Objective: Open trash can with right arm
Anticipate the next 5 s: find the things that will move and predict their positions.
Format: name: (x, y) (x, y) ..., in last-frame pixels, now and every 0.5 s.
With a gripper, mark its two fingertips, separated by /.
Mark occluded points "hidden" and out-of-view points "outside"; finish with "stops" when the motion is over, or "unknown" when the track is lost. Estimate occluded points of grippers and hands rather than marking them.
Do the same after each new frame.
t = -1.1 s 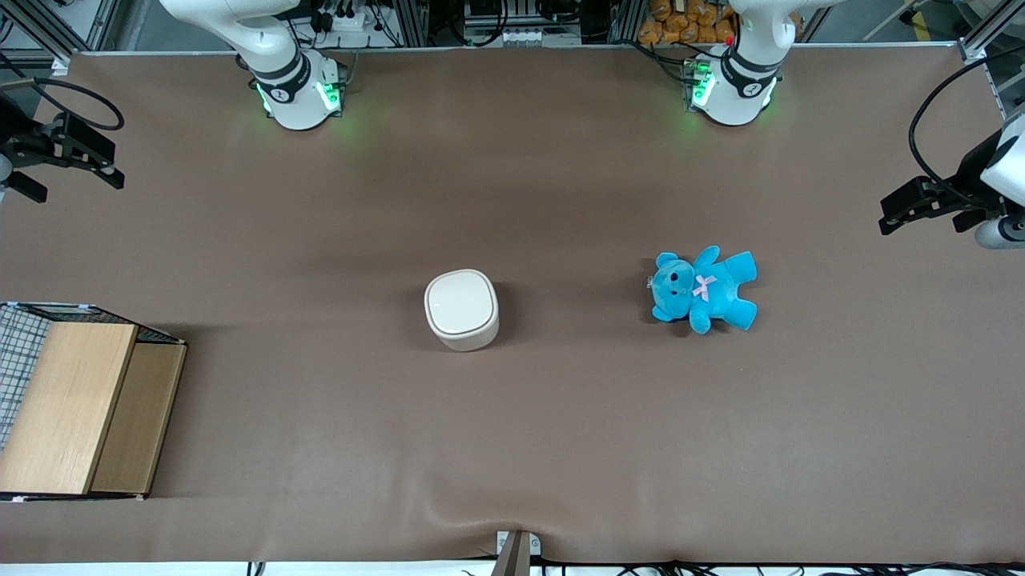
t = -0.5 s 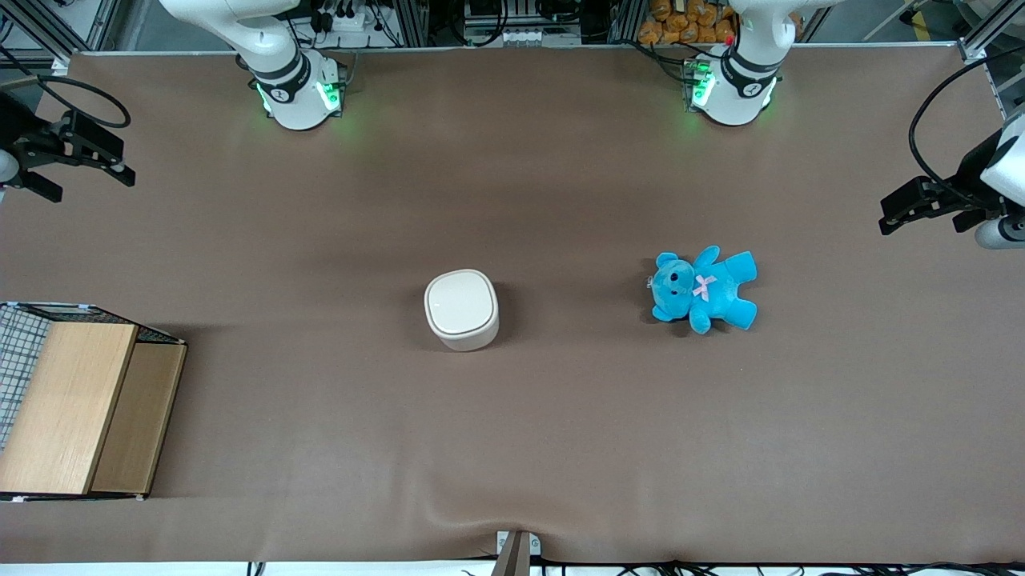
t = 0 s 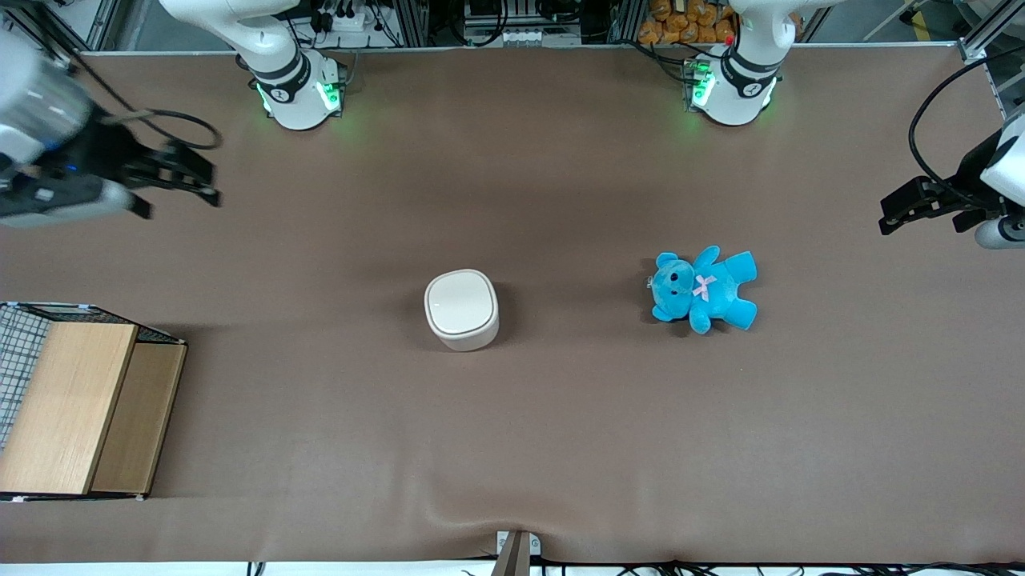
gripper: (154, 213)/(217, 202) (277, 245)/(336, 240) (362, 286)/(404, 284) (420, 294)/(421, 294) (431, 305)/(431, 305) (433, 309)/(433, 309) (434, 311)/(435, 311) (433, 311)/(434, 311) (355, 306)/(383, 305) (199, 263)/(263, 263) (56, 233)/(126, 226)

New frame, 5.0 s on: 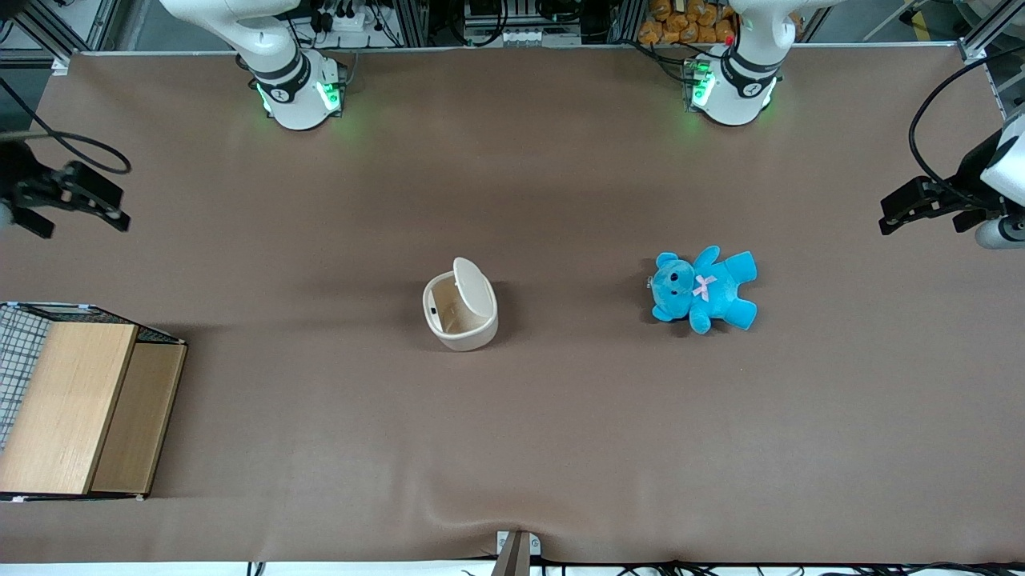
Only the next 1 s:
gripper: (56, 233)/(126, 226) (43, 208)/(113, 198) (43, 209)/(113, 197)

